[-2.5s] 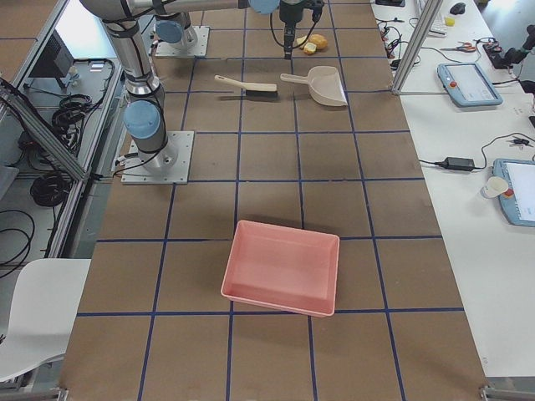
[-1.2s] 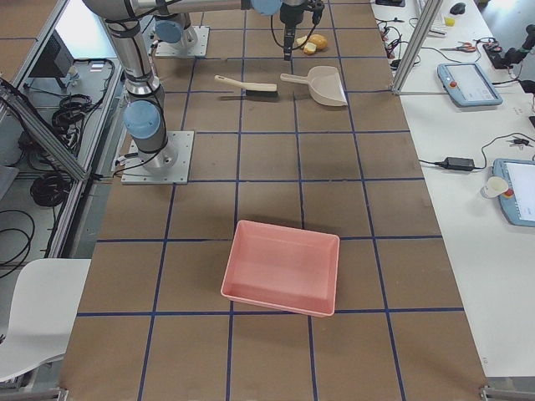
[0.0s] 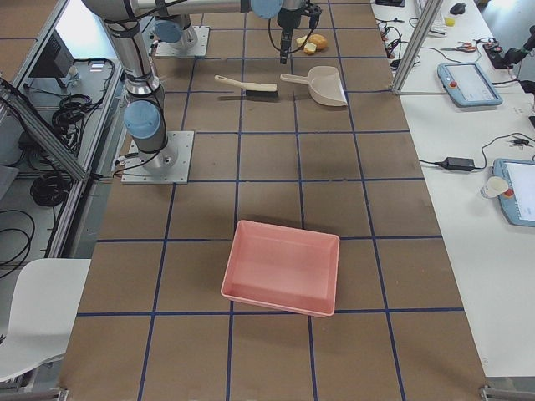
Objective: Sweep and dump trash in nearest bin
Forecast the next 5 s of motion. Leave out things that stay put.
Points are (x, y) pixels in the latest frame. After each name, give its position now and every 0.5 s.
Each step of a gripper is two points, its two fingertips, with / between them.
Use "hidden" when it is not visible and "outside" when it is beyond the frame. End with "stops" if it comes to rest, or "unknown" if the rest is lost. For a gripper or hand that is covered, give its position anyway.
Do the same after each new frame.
robot's left gripper: outside/(284, 9) (296, 19)/(295, 29) (303, 39)/(303, 49) (302, 56)/(300, 66) (296, 65)/(295, 76) (290, 71)/(287, 82) (289, 75)/(286, 86) (287, 75)/(285, 86) (288, 76)/(285, 86) stops

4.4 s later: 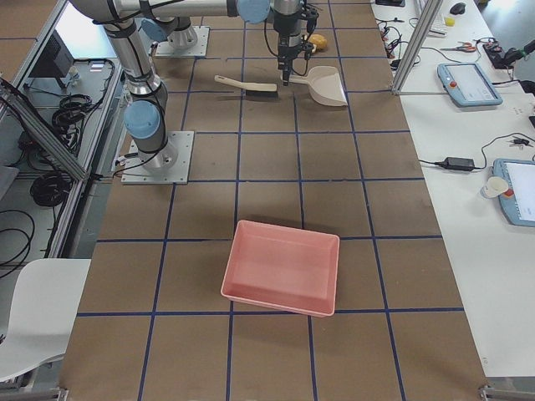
beige dustpan: (322, 85) (321, 89) (324, 76) (329, 53) (330, 34) (326, 22) (321, 10) (318, 4) (315, 4) (313, 5) (311, 7)
robot's left gripper: (288, 78)/(286, 86) (288, 80)/(287, 84) (291, 74)/(290, 78) (296, 47)/(296, 52) (301, 17)/(300, 21) outside outside outside outside outside outside
robot's right gripper: (283, 53)/(281, 68) (283, 52)/(281, 68) (284, 53)/(282, 68) (283, 53)/(281, 69) (282, 53)/(278, 68) (270, 47)/(264, 60) (256, 41)/(250, 53) (249, 46)/(243, 56) (239, 56)/(231, 66) (230, 64)/(221, 74) (230, 68)/(220, 78)

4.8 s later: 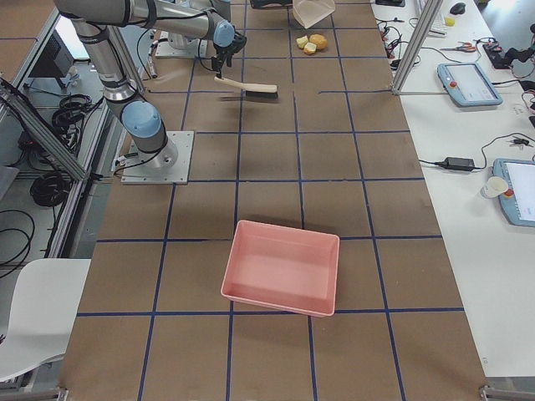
beige dustpan: (312, 6) (310, 8) (309, 11) (308, 13) stops
robot's right gripper: (229, 68)/(219, 78) (231, 68)/(221, 78) (231, 68)/(221, 79) (231, 68)/(222, 79) (231, 68)/(222, 79) (230, 71)/(220, 81) (230, 74)/(219, 84) (230, 76)/(219, 85) (229, 79)/(218, 87) (228, 80)/(219, 88) (226, 84)/(222, 87)

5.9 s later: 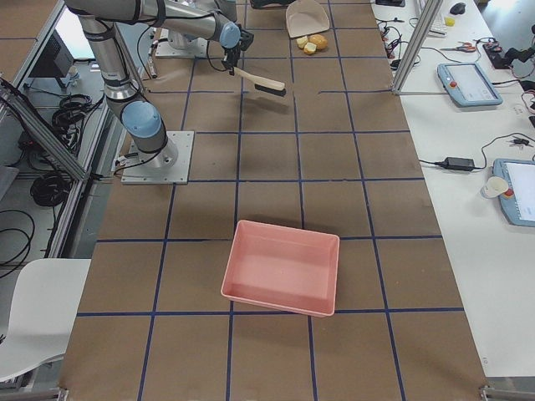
beige hand brush with black bristles: (260, 82) (269, 73) (279, 64) (285, 61) (290, 58) (295, 56) (296, 54) (299, 52) (302, 51) (304, 50) (307, 50)
robot's right gripper: (235, 72)/(232, 76) (243, 66)/(242, 70) (253, 63)/(253, 67) (263, 56)/(263, 59) (267, 55)/(267, 58) (268, 55)/(268, 58) (269, 54)/(269, 57) (272, 51)/(273, 54) (277, 51)/(277, 54) (282, 51)/(282, 53) (284, 49)/(285, 52)

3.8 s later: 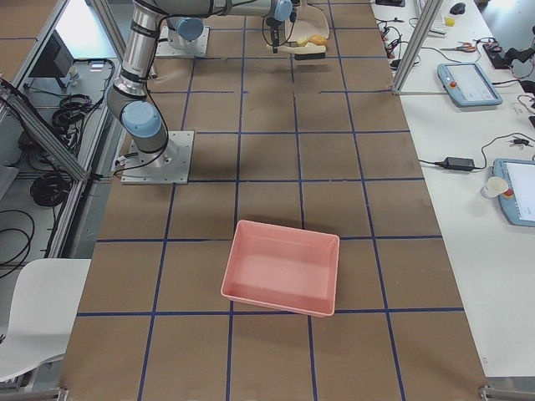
beige hand brush with black bristles: (301, 51) (303, 50) (306, 50) (308, 49) (308, 48) (307, 46) (306, 44) (305, 41) (304, 38) (302, 35) (300, 32)
brown bread roll: (318, 42) (318, 42) (318, 42) (318, 42) (318, 41) (318, 40) (318, 39) (318, 36) (318, 33) (318, 30) (318, 27)
yellow sponge piece: (302, 42) (302, 42) (302, 42) (302, 42) (301, 41) (301, 41) (300, 40) (299, 38) (297, 35) (296, 33) (294, 31)
robot's right gripper: (275, 50)/(275, 53) (281, 52)/(281, 54) (284, 49)/(284, 52) (285, 51)/(285, 53) (284, 49)/(284, 52) (282, 50)/(282, 53) (282, 47)/(282, 49) (282, 45)/(282, 48) (281, 42)/(281, 45) (279, 40)/(280, 43) (276, 36)/(277, 39)

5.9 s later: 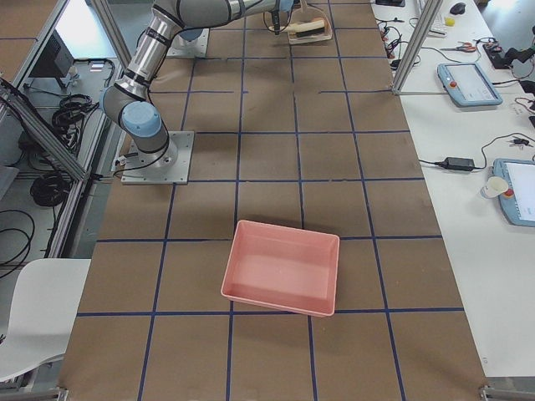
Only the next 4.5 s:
beige hand brush with black bristles: (301, 28) (303, 28) (304, 30) (304, 35) (304, 41) (301, 51) (291, 67) (285, 69) stops
brown bread roll: (318, 24) (319, 24) (320, 23) (321, 22) (321, 20) (322, 17) (322, 11) hidden hidden hidden
yellow sponge piece: (295, 29) (296, 30) (296, 30) (297, 29) (297, 27) (298, 24) (298, 18) hidden hidden hidden
robot's left gripper: outside outside (304, 1)/(298, 1) (304, 1)/(298, 1) outside outside outside outside outside outside
robot's right gripper: (277, 32)/(277, 35) (279, 31)/(279, 34) (280, 30)/(280, 34) (283, 30)/(283, 33) (282, 37)/(282, 39) (275, 47)/(274, 50) (262, 65)/(261, 67) (253, 67)/(253, 70) stops

